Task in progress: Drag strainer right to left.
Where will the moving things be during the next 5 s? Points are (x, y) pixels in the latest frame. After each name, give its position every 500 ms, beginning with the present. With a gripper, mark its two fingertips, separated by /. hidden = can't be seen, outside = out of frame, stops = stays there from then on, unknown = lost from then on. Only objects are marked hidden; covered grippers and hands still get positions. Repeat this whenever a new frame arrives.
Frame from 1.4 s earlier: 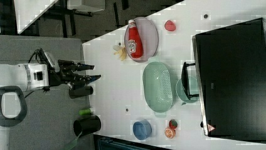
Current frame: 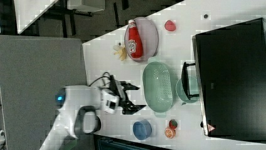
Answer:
green oval strainer: (158, 87) (157, 87) (156, 86) (155, 86) (147, 87) (139, 87) (132, 87) (125, 86) (117, 86) (112, 87) (109, 89)
black robot gripper: (140, 88)/(146, 106) (144, 86)/(150, 103) (149, 84)/(153, 101) (154, 82)/(157, 98) (145, 83)/(148, 99) (137, 85)/(139, 99) (133, 83)/(133, 97) (126, 82)/(127, 96) (118, 83)/(119, 96) (113, 86)/(114, 99) (109, 90)/(110, 103)

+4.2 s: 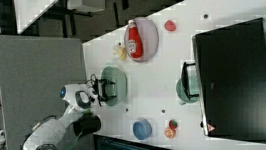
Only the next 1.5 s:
green oval strainer: (114, 86) (111, 87) (108, 89) (107, 90)
black robot gripper: (116, 83)/(116, 96) (112, 87)/(112, 100) (108, 91)/(109, 104) (79, 82)/(79, 99)

